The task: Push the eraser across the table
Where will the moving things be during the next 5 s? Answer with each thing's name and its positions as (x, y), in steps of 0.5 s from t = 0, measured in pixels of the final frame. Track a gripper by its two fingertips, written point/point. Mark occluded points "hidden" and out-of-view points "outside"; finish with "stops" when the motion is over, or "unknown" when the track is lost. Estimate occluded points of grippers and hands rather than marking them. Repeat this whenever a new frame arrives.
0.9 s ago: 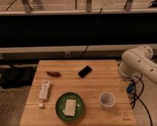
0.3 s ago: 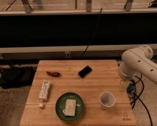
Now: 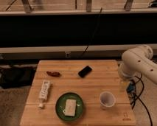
robot's right gripper: (121, 91)/(116, 73) (121, 91)/(116, 73) (120, 88)/(115, 71) (117, 85)/(112, 68) (113, 81)/(109, 66) (110, 79)/(106, 64) (109, 78)/(104, 63) (107, 78)/(103, 63) (106, 77)/(102, 64) (103, 73)/(102, 68) (103, 70)/(102, 69)

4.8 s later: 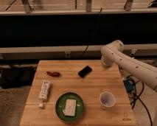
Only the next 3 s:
black eraser: (85, 72) (85, 72) (85, 72) (85, 72) (85, 72) (83, 72) (81, 72)
robot's right gripper: (103, 71)/(102, 69) (102, 69)/(102, 68) (101, 69)/(101, 68) (99, 71)/(99, 70) (95, 72)/(94, 71) (89, 73)/(88, 72) (84, 73)/(83, 72)

